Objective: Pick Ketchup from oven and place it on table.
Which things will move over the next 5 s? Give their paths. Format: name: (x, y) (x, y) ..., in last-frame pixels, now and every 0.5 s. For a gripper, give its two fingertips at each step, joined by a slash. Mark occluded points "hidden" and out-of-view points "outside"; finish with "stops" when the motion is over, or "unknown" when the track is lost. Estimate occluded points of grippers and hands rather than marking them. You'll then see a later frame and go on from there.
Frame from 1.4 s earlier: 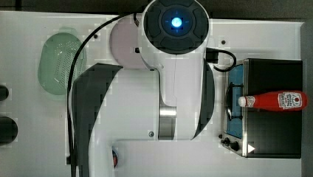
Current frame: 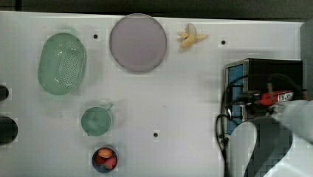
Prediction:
red ketchup bottle: (275, 101) (275, 101) (275, 101) (275, 101) (274, 98) (276, 93) hidden hidden hidden hidden hidden
gripper: (248, 134)/(240, 104) (282, 124)/(278, 95) (299, 121)/(297, 94) (289, 116)/(290, 91) (285, 114)/(286, 94) (287, 105)/(287, 87) (287, 100)/(283, 81) (237, 81)/(227, 61) (166, 76)/(152, 61) (150, 93)/(140, 80) (174, 112)/(166, 99)

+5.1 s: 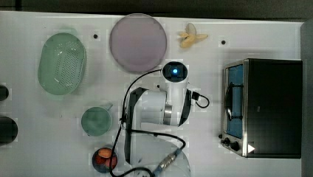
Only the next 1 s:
gripper: (175, 112)/(168, 99) (170, 113)/(160, 96) (168, 95)/(156, 74)

